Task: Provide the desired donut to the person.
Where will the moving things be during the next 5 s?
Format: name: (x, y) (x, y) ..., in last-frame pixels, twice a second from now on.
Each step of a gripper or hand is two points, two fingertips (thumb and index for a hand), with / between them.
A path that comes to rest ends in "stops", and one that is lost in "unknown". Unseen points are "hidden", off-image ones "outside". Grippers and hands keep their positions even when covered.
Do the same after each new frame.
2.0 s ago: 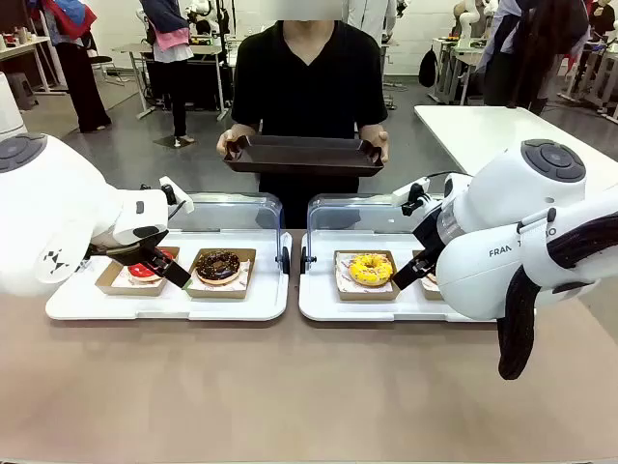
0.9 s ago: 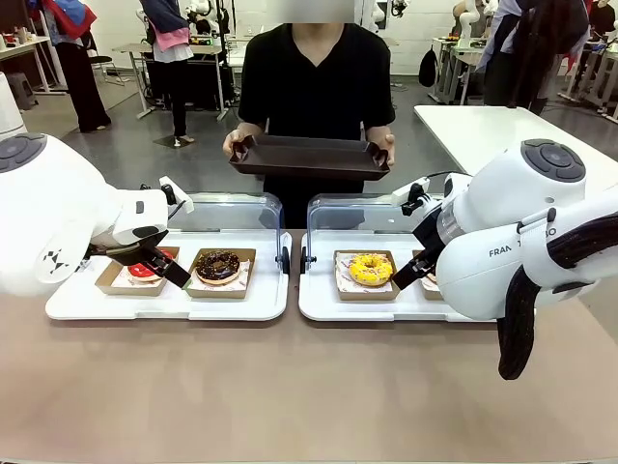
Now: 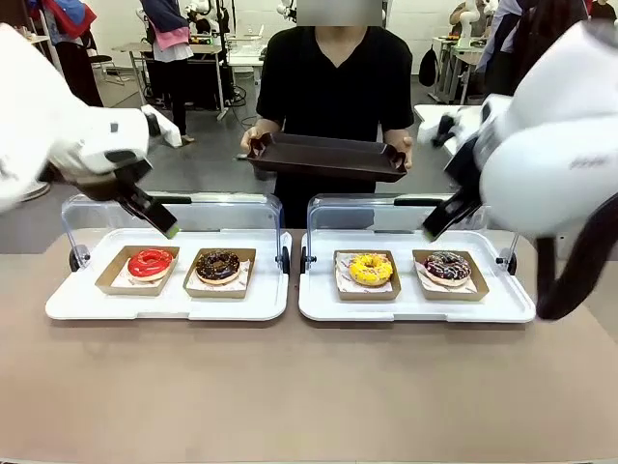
dark brown serving tray: (326, 158) (320, 155) (307, 154) (302, 154) (304, 155) (300, 156) (298, 155) (295, 154) (295, 152) (292, 151) (289, 151)
hand on the left: (248, 140)/(249, 156) (239, 140)/(241, 155) (227, 141)/(229, 155) (223, 143)/(225, 157) (224, 144)/(226, 158) (222, 145)/(224, 159) (222, 145)/(223, 158) (219, 145)/(220, 158) (219, 144)/(220, 156) (217, 143)/(218, 155) (213, 144)/(215, 156)
hand on the right: (408, 142)/(407, 167) (400, 138)/(400, 162) (386, 134)/(387, 159) (381, 132)/(383, 157) (382, 133)/(384, 158) (380, 134)/(382, 160) (380, 135)/(380, 159) (375, 129)/(377, 155) (362, 82)/(360, 95) (361, 158)/(365, 188) (351, 157)/(359, 191)
robot's left gripper: (172, 236)/(138, 213) (140, 175)/(102, 152) (148, 178)/(115, 160) (62, 118)/(88, 133) outside/(12, 143) outside outside stops
robot's right gripper: (466, 213)/(430, 235) (510, 150)/(467, 176) (506, 166)/(465, 190) (486, 169)/(480, 174) (538, 154)/(556, 143) (560, 151)/(575, 139) (568, 150)/(584, 139) stops

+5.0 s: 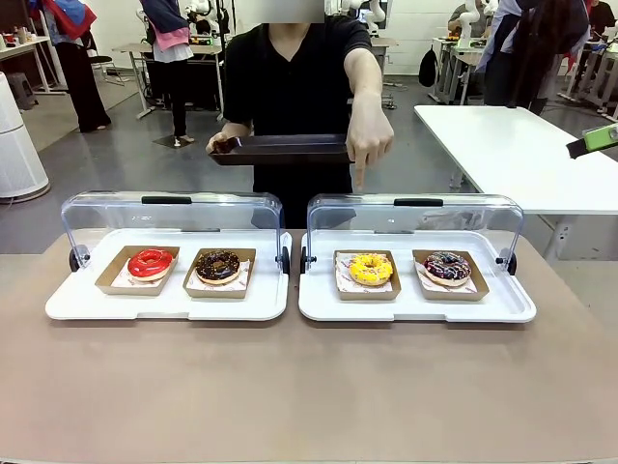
robot's right gripper: (568, 153)/(584, 143) (568, 153)/(584, 143) (514, 193)/(525, 202) (409, 255)/(413, 288) (395, 274)/(397, 308) (397, 273)/(398, 306) (396, 273)/(397, 307) (377, 287)/(380, 319) (354, 285)/(357, 314) (351, 282)/(353, 311) (342, 282)/(343, 310)

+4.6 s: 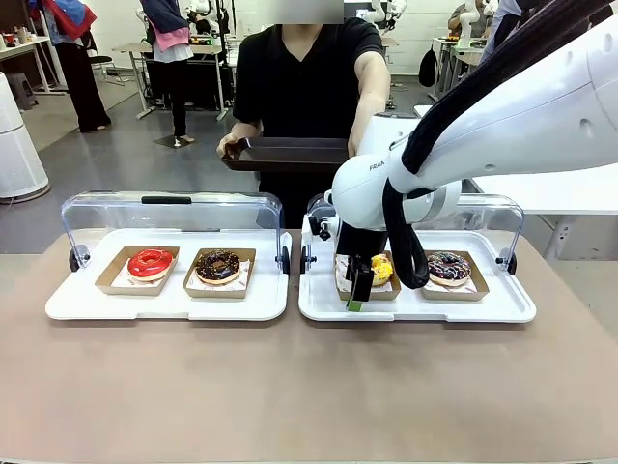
yellow donut in cardboard box: (367, 275) (367, 275) (367, 275) (367, 275) (367, 275) (367, 275) (367, 276) (372, 261) (377, 246) (362, 197) (354, 185)
hand on the left: (224, 144)/(226, 158) (224, 144)/(226, 157) (225, 144)/(227, 157) (225, 144)/(227, 157) (225, 144)/(227, 157) (225, 144)/(227, 157) (225, 144)/(227, 158) (225, 146)/(226, 159) (224, 148)/(226, 161) (223, 146)/(225, 160) (206, 141)/(208, 157)
hand on the right: (351, 158)/(356, 190) (350, 157)/(355, 190) (349, 157)/(354, 190) (349, 157)/(354, 189) (349, 157)/(354, 189) (348, 157)/(353, 189) (350, 157)/(354, 189) outside outside (378, 141)/(382, 162) (380, 139)/(387, 159)
robot's right gripper: (349, 283)/(351, 311) (341, 281)/(342, 309) (344, 280)/(344, 307) (347, 283)/(347, 310) (344, 295)/(344, 302) (343, 298)/(343, 299) (342, 297)/(342, 297) (347, 290)/(347, 290) (349, 269)/(349, 270) (327, 215)/(327, 216) (318, 195)/(317, 196)

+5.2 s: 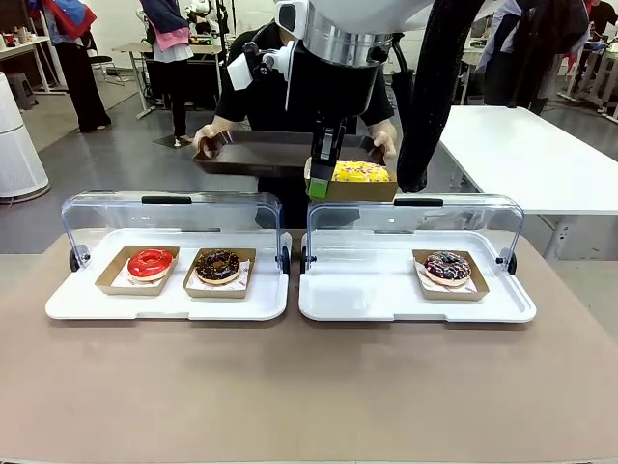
yellow donut in cardboard box: (351, 181) (352, 181) (352, 182) (349, 179) (329, 149) (332, 140) (351, 157) (355, 166) (351, 167) (346, 172) (342, 178)
dark brown serving tray: (290, 155) (288, 165) (287, 176) (285, 176) (284, 175) (283, 173) (285, 173) (286, 173) (286, 174) stops
hand on the left: (200, 139)/(201, 156) (194, 149)/(198, 166) (187, 159)/(195, 177) (187, 159)/(195, 177) (186, 157)/(194, 176) (185, 155)/(194, 173) (187, 154)/(195, 173) (188, 154)/(198, 175) (188, 156)/(198, 176) stops
hand on the right: (380, 138)/(388, 158) (382, 147)/(389, 167) (384, 157)/(390, 177) (386, 155)/(389, 176) (388, 156)/(387, 177) (389, 155)/(386, 176) (390, 155)/(387, 175) (391, 155)/(388, 176) (391, 157)/(387, 177) (392, 159)/(386, 180) (391, 161)/(385, 182)
robot's right gripper: (317, 195)/(317, 195) (317, 196)/(317, 197) (317, 196)/(317, 197) (316, 195)/(316, 196) (293, 156)/(293, 157) (299, 146)/(299, 146) (326, 170)/(326, 170) (328, 175)/(328, 175) (323, 175)/(322, 176) (320, 165)/(315, 178) (320, 162)/(313, 178)

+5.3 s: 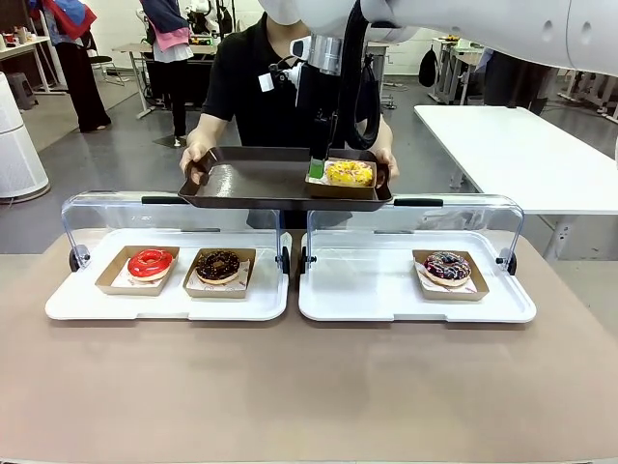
yellow donut in cardboard box: (341, 178) (336, 177) (343, 166) (350, 154) (354, 153) (354, 151) stops
dark brown serving tray: (286, 179) (280, 178) (291, 168) (302, 159) (313, 157) (313, 155) stops
hand on the left: (186, 160)/(195, 181) (181, 160)/(190, 181) (195, 152)/(204, 170) (210, 144)/(218, 160) (228, 146)/(236, 160) (229, 144)/(238, 159) (230, 143)/(238, 157) (230, 143)/(238, 156) (230, 142)/(238, 155) (228, 140)/(236, 155) (206, 119)/(207, 140)
hand on the right: (390, 161)/(384, 182) (384, 161)/(379, 182) (384, 151)/(383, 170) (384, 141)/(387, 158) (385, 138)/(388, 157) stops
robot's right gripper: (321, 162)/(314, 178) (328, 145)/(324, 161) (448, 79)/(463, 97) (498, 114)/(512, 136) (509, 129)/(521, 153) (506, 130)/(520, 153) (546, 153)/(589, 170) (563, 123)/(584, 133) (570, 143)/(605, 155) (584, 141)/outside (583, 141)/outside

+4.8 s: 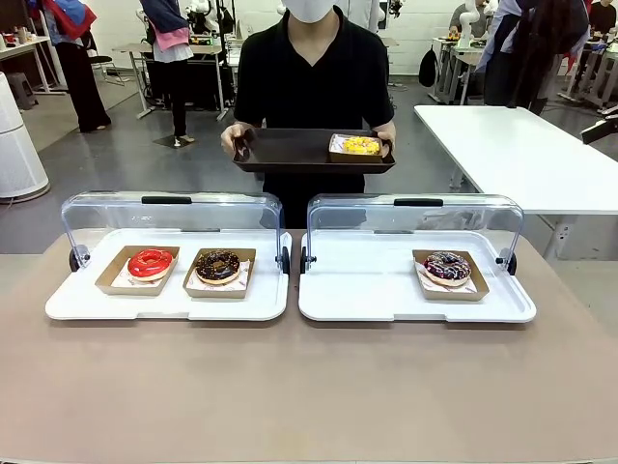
yellow donut in cardboard box: (355, 148) (358, 147) (359, 147) (356, 145) (347, 146) (341, 148) (342, 148) (348, 149) stops
dark brown serving tray: (314, 152) (318, 150) (318, 151) (314, 149) (306, 151) (300, 153) (300, 154) (306, 154) stops
hand on the left: (228, 137)/(234, 155) (174, 93)/(166, 118) (125, 135)/(111, 157) (120, 155)/(113, 188) (111, 158)/(106, 191) (108, 161)/(106, 194) (113, 162)/(112, 194) (118, 160)/(116, 193) (122, 158)/(119, 192) (125, 157)/(121, 191) (127, 155)/(123, 188)
hand on the right: (383, 134)/(388, 153) (384, 132)/(388, 152) (383, 132)/(388, 151) (378, 130)/(385, 149) (369, 131)/(376, 150) (363, 131)/(370, 150) (365, 132)/(372, 151) (373, 134)/(379, 153) (379, 135)/(384, 154) stops
robot's left gripper: outside outside outside outside outside outside/(35, 201) (44, 281)/(71, 247) (45, 281)/(71, 247) (51, 292)/(77, 258) (72, 306)/(93, 274) (87, 307)/(103, 275)

